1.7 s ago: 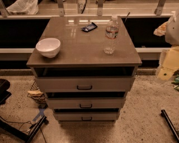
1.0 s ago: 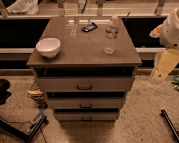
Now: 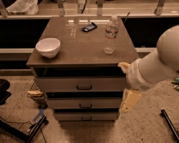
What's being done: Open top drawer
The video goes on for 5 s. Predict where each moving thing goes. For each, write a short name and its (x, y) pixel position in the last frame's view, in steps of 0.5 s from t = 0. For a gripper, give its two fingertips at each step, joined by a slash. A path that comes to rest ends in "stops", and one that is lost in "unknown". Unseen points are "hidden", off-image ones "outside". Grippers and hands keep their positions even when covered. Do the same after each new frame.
robot gripper: (123, 111)/(118, 65) (114, 113)/(109, 69) (105, 115)/(100, 73) (99, 116)/(94, 76) (98, 116)/(93, 78) (97, 117)/(93, 80) (92, 118)/(90, 82) (86, 119)/(85, 84) (84, 118)/(83, 84) (87, 117)/(86, 84) (89, 111)/(88, 86)

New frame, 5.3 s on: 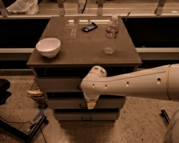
robot gripper: (90, 106)/(89, 88) (90, 103)/(89, 90) (90, 99)/(89, 92) (90, 97)/(89, 93) stops

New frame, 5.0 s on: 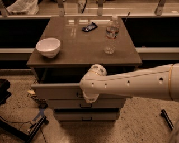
robot gripper: (90, 97)/(89, 94) (90, 97)/(89, 94) (90, 97)/(89, 94) (90, 97)/(89, 94) (90, 97)/(89, 94) (90, 99)/(89, 92) (90, 106)/(89, 88) (92, 106)/(89, 83) (90, 92)/(88, 79) (92, 92)/(89, 78) (94, 103)/(88, 73)

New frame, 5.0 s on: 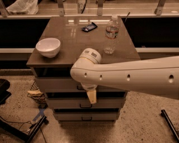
robot gripper: (94, 103)/(88, 73) (93, 108)/(89, 74) (92, 112)/(89, 76) (92, 115)/(91, 78) (92, 120)/(92, 84) (91, 120)/(91, 84) (88, 119)/(87, 83) (86, 117)/(84, 80) (86, 117)/(85, 80) (87, 117)/(86, 81) (87, 118)/(87, 82)

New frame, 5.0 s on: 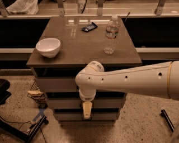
gray drawer with black handle: (85, 84) (85, 84) (84, 86) (84, 87) (84, 87) stops
robot gripper: (87, 118)/(87, 82) (87, 109)/(87, 86) (87, 99)/(87, 92) (87, 99)/(87, 94) (88, 100)/(87, 96) (88, 101)/(88, 98) (88, 101)/(88, 99) (84, 91)/(83, 88) (74, 71)/(73, 68) (76, 70)/(76, 67) (82, 74)/(82, 71)

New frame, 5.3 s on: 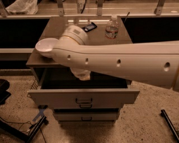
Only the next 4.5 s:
gray drawer with black handle: (84, 89) (84, 89) (84, 90) (84, 91) (84, 92) (84, 96) (84, 97) (84, 97) (83, 100) (83, 103)
robot gripper: (86, 77)/(86, 74) (94, 85)/(94, 83) (97, 89)/(97, 87) (98, 91)/(98, 88) (102, 95)/(102, 92) (103, 99)/(103, 96) (102, 99)/(102, 94) (108, 103)/(108, 99) (113, 107)/(112, 103) (116, 112)/(116, 108)

